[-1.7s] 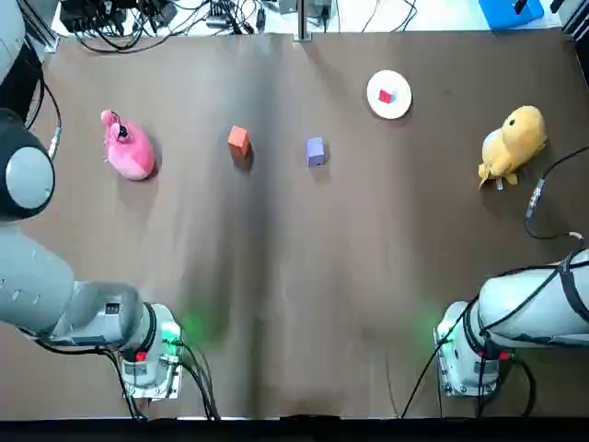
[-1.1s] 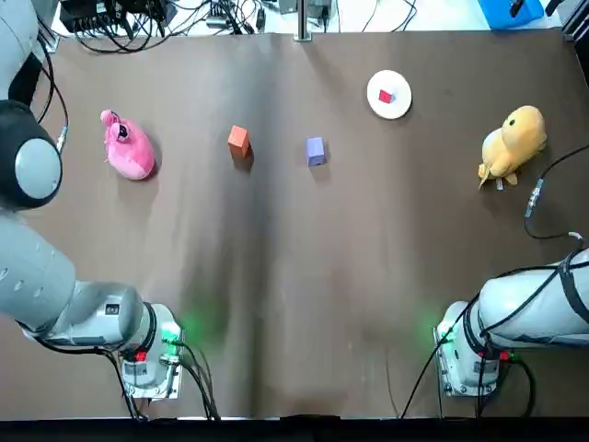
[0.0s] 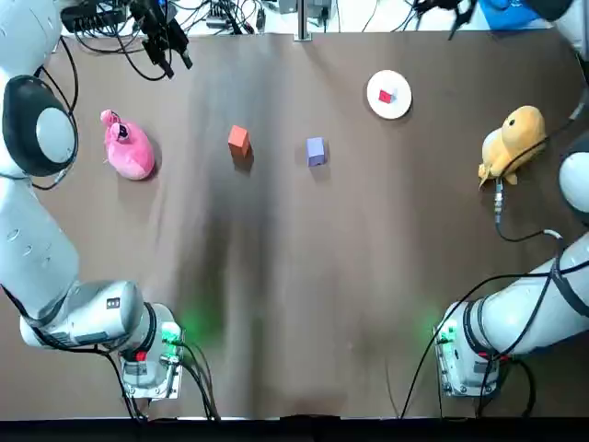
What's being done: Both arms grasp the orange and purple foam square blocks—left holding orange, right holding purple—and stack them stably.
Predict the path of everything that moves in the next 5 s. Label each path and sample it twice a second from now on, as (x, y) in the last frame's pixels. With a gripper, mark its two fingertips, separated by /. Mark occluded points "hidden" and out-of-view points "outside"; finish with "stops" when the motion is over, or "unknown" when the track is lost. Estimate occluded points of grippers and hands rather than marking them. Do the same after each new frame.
purple foam block: (316, 152) (316, 152) (316, 152) (316, 152) (316, 152) (316, 152) (316, 152) (316, 152) (316, 154) (314, 147) (313, 139)
left gripper: (190, 67)/(171, 76) (196, 79)/(185, 85) (203, 88)/(198, 90) (213, 90)/(204, 92) (221, 97)/(208, 106) (227, 107)/(219, 128) (228, 122)/(222, 146) (227, 117)/(222, 144) (236, 120)/(227, 147) (238, 125)/(228, 152) (239, 127)/(228, 153)
right gripper: (417, 22)/(450, 39) (379, 54)/(405, 73) (347, 82)/(366, 103) (332, 97)/(343, 121) (323, 116)/(328, 141) (317, 136)/(320, 160) (317, 140)/(319, 163) (317, 142)/(318, 165) (316, 146)/(317, 164) (314, 139)/(315, 156) (313, 131)/(314, 147)

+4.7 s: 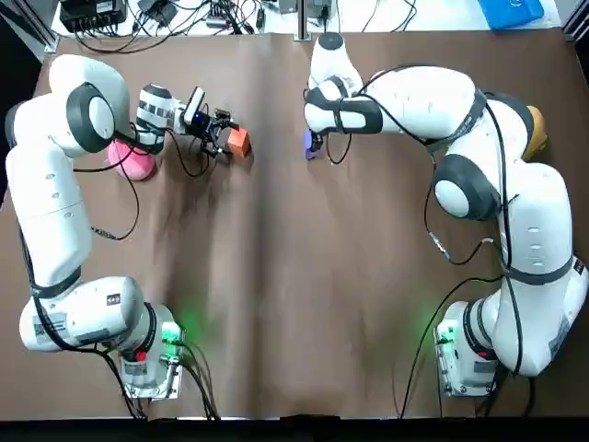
orange foam block: (239, 142) (239, 142) (239, 142) (239, 141) (239, 140) (238, 141) (238, 142) (238, 142) (239, 145) (245, 136) (263, 137)
purple foam block: (313, 144) (312, 136) (312, 128) (311, 122) stops
left gripper: (238, 127)/(228, 154) (239, 126)/(228, 153) (239, 125)/(228, 152) (239, 124)/(228, 151) (240, 121)/(230, 149) (241, 120)/(231, 146) (243, 126)/(232, 153) (243, 131)/(234, 158) (244, 136)/(236, 157) (250, 127)/(245, 148) (268, 128)/(265, 148)
right gripper: (313, 135)/(314, 152) (313, 126)/(313, 143) (312, 118)/(313, 134) (312, 110)/(313, 127) (312, 110)/(313, 127) (312, 110)/(313, 127) (311, 111)/(312, 127) stops

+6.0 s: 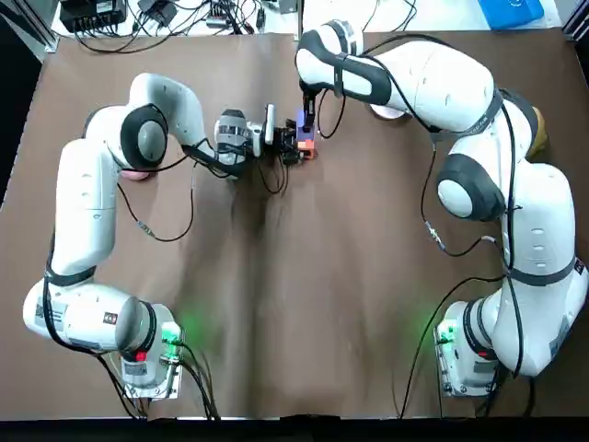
purple foam block: (306, 124) (304, 127) (307, 128) (309, 132) stops
right gripper: (306, 114)/(306, 131) (305, 116)/(306, 132) (308, 118)/(309, 134) (310, 122)/(311, 139) (312, 127)/(313, 144) stops

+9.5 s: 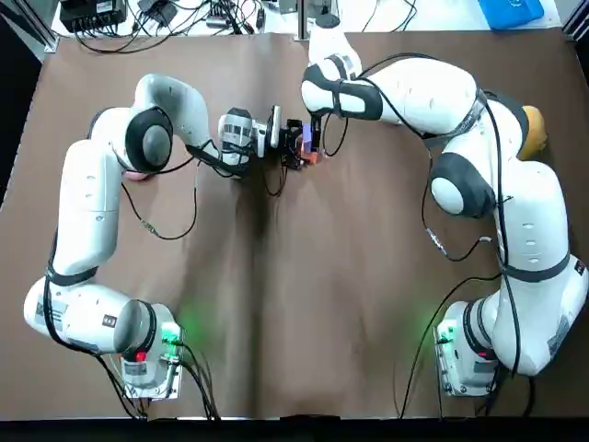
left gripper: (312, 131)/(309, 163) (311, 130)/(308, 162) (307, 129)/(304, 160) (303, 129)/(300, 158) (296, 122)/(293, 151) (281, 101)/(279, 130) (267, 82)/(267, 111) (261, 73)/(260, 89) (252, 66)/(249, 72) (233, 61)/(223, 69) (212, 58)/(196, 66)
right gripper: (313, 128)/(315, 153) (313, 128)/(315, 153) (313, 124)/(315, 150) (312, 121)/(315, 146) (315, 110)/(318, 136) (325, 82)/(332, 107) (340, 49)/(356, 73) (366, 18)/(389, 43) outside outside (489, 3)/(527, 4)

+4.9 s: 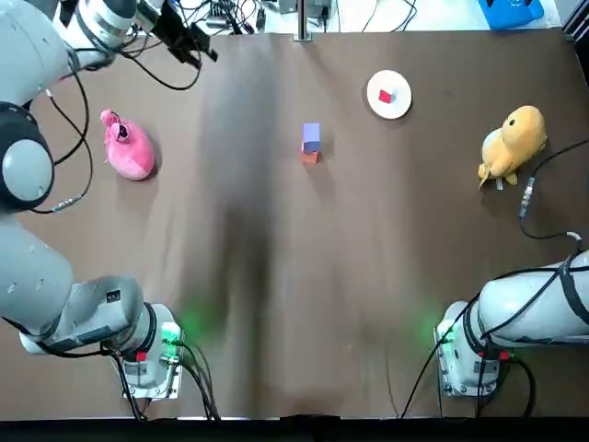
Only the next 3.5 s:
left gripper: (216, 57)/(201, 66) (188, 61)/(163, 66) outside outside outside outside outside outside

